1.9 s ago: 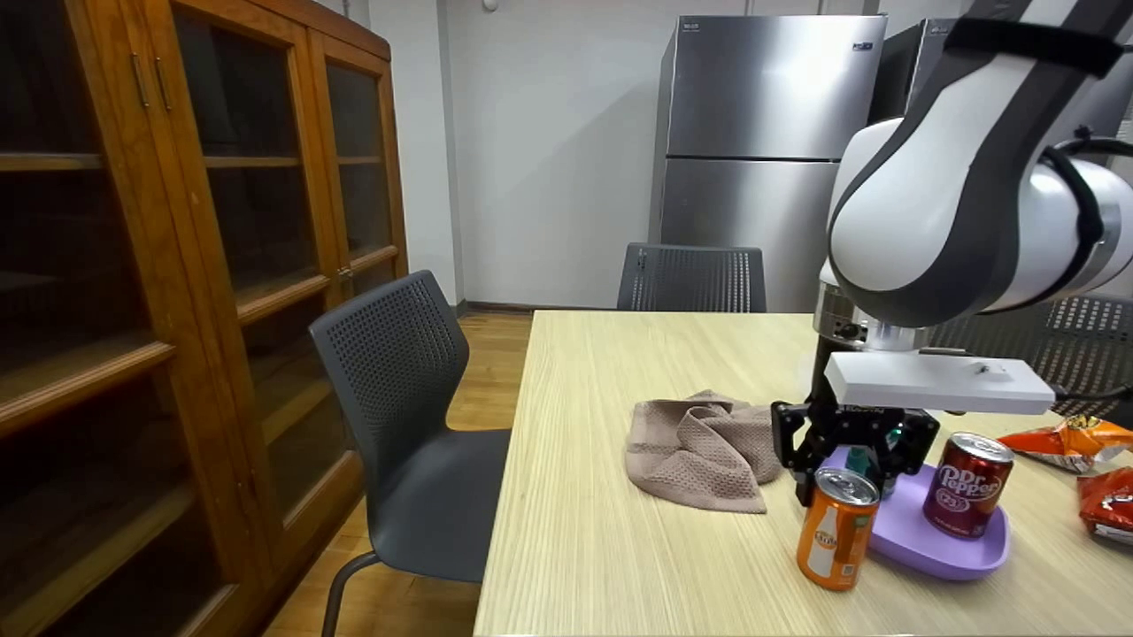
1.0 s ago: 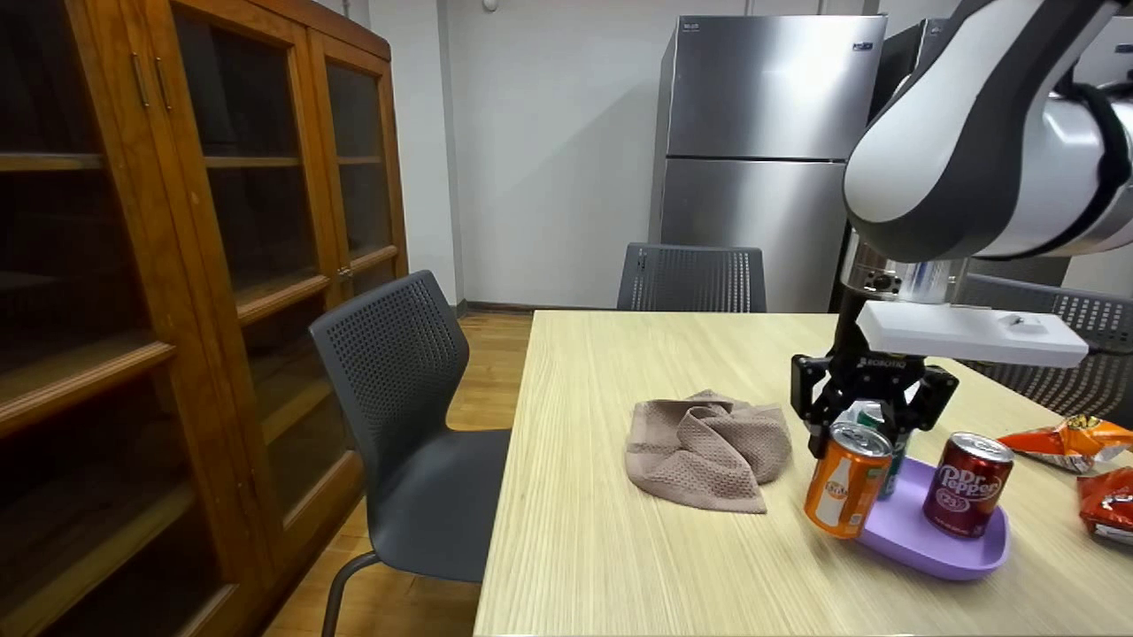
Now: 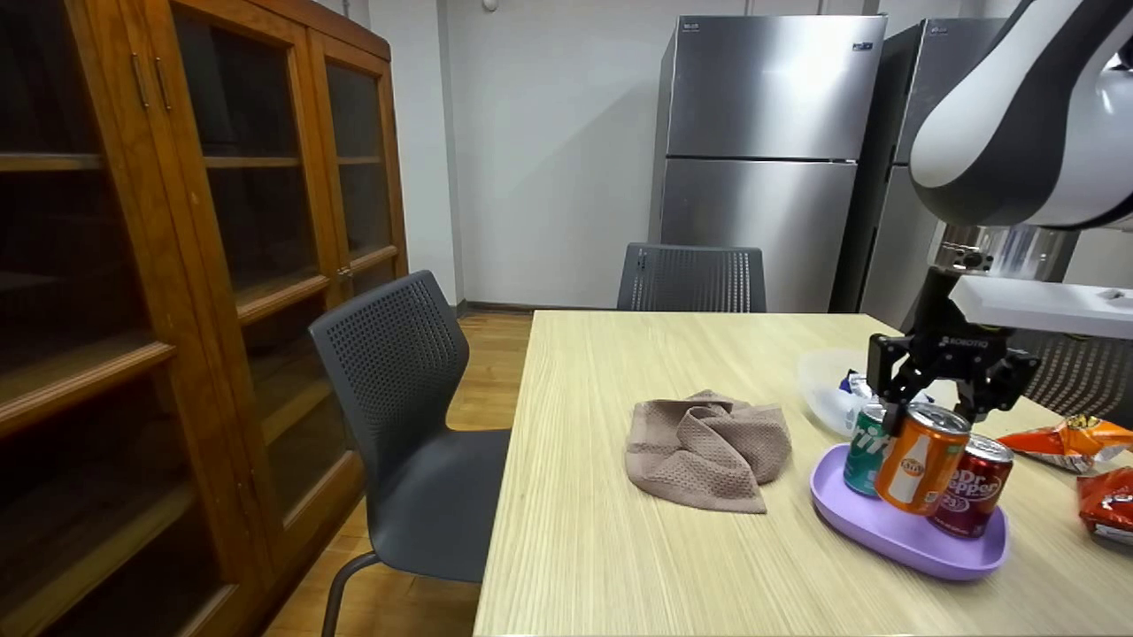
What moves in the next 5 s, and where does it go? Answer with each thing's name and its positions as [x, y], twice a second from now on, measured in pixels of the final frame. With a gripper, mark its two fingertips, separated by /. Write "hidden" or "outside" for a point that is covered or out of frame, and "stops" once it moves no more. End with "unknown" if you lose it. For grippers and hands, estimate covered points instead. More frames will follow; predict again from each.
orange soda can: [922, 458] [916, 477] [911, 487] stops
gripper: [949, 438]/[893, 434] [943, 459]/[888, 455] [936, 467]/[882, 463] [953, 463]/[877, 461] [967, 433]/[887, 432] [1017, 405]/[930, 398] [1099, 408]/[1000, 395] outside/[1053, 412] outside/[1061, 439] outside/[1055, 459] outside/[1048, 465]

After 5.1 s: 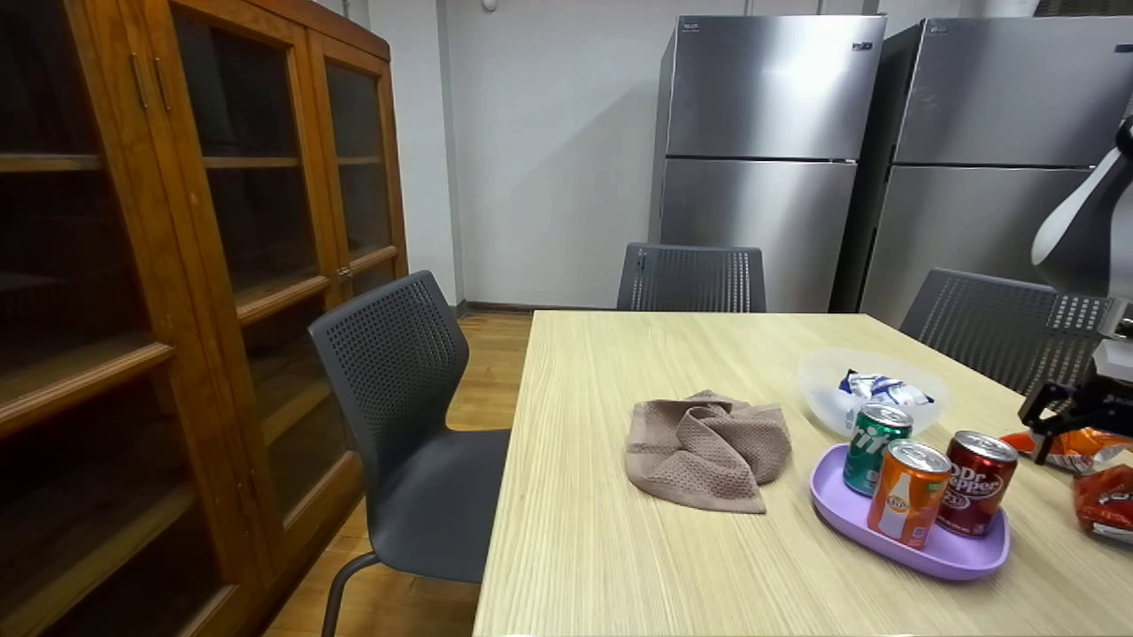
red chip bag: [1112, 504] [1095, 498] [1083, 488] [1069, 453] [1028, 387] [967, 350] [898, 339] [853, 338] [839, 353] [833, 362] [833, 364]
gripper: outside/[1043, 466] [1104, 490]/[1055, 476] [1080, 481]/[1078, 480] [1062, 445]/[1061, 445] [1019, 374]/[1017, 374] [948, 324]/[946, 324] [871, 316]/[869, 316] [842, 329]/[841, 329] [830, 346]/[829, 345] [829, 355]/[828, 355] [829, 357]/[828, 356]

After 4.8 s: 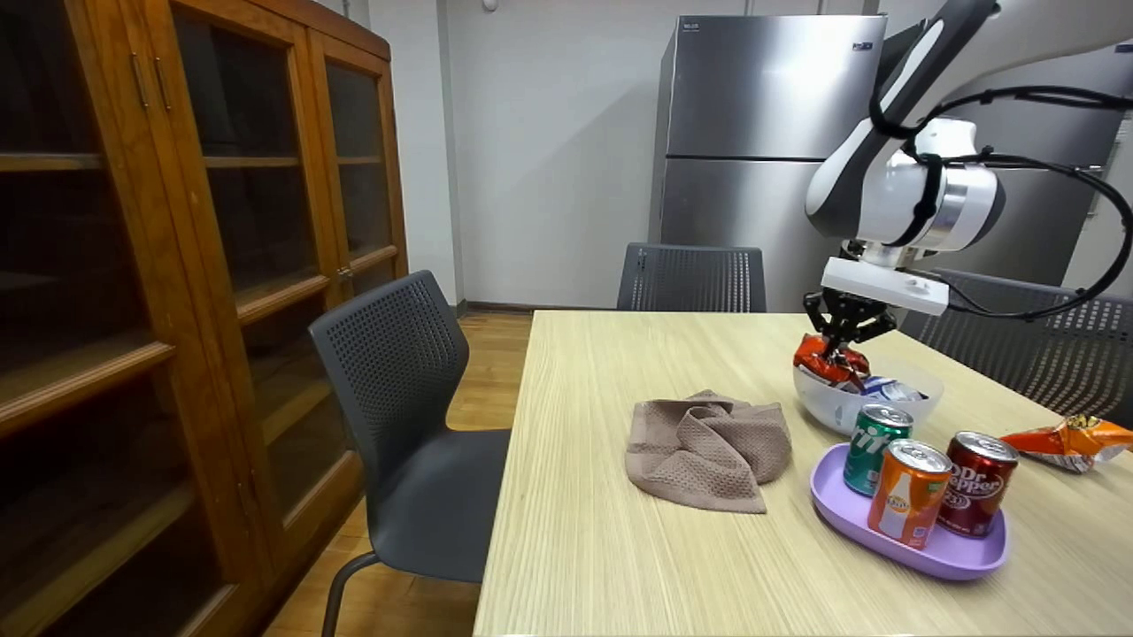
gripper: [828, 357]/[827, 356] [833, 357]/[832, 357] [850, 361]/[822, 354] [876, 347]/[816, 332] [940, 342]/[871, 325] [1044, 347]/[961, 326] [1116, 359]/[1023, 336] [1114, 366]/[1021, 343] [1117, 399]/[1024, 373] [1112, 413]/[1023, 386] [1099, 424]/[1016, 396]

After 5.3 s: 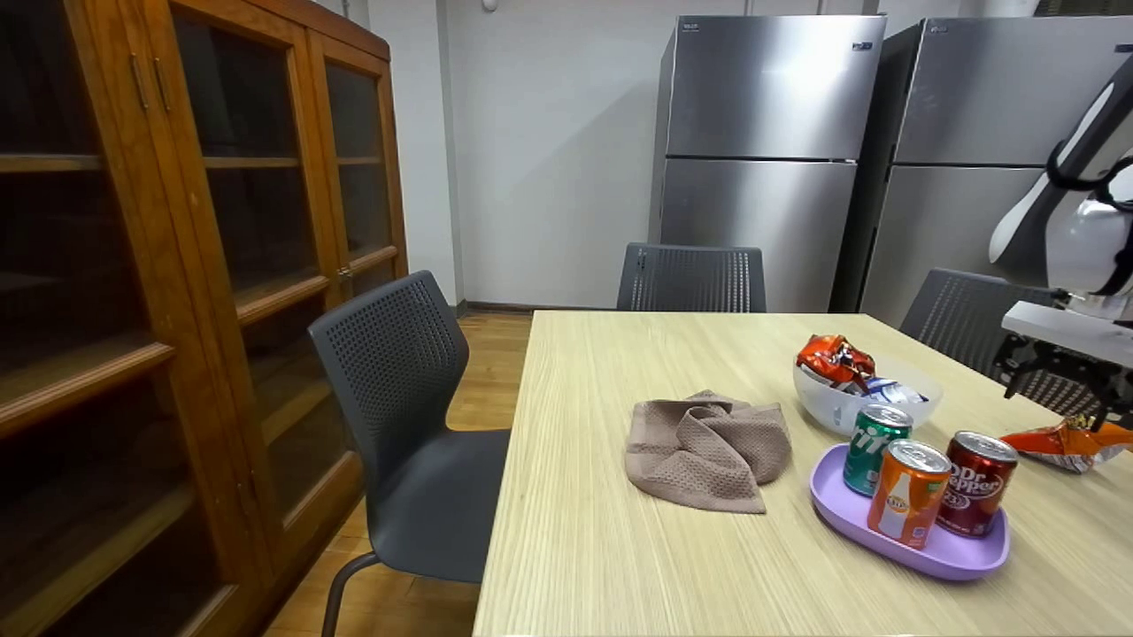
orange chip bag: [1071, 444] [1058, 437] [1041, 429] [1033, 408] [1013, 376] [975, 348] [924, 344] [904, 353] [893, 363] [882, 369] [883, 373]
gripper: [1095, 428]/[1013, 400] [1066, 426]/[1020, 409] [1041, 418]/[1039, 417] [1034, 401]/[1034, 401] [1027, 361]/[1026, 361] [976, 336]/[975, 336] [921, 331]/[921, 331] [906, 342]/[905, 342] [897, 350]/[897, 350] [891, 362]/[890, 362] [897, 368]/[886, 364]

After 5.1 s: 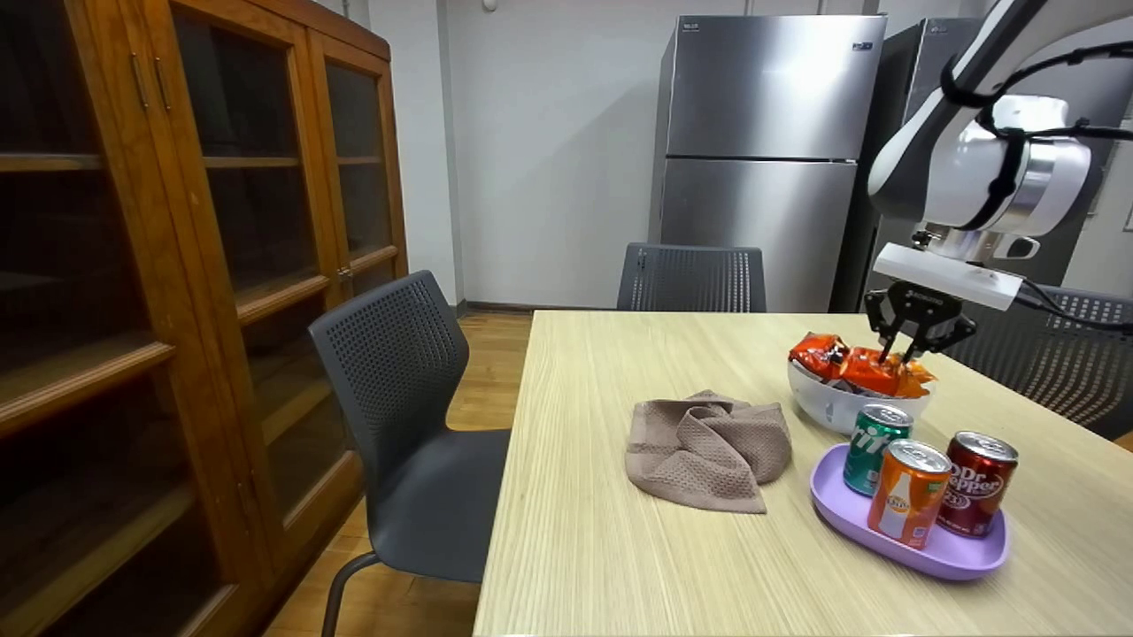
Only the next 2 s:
gripper: [900, 368]/[885, 362] [932, 337]/[878, 318] [960, 302]/[890, 280] [974, 293]/[900, 274] [974, 295]/[900, 276]

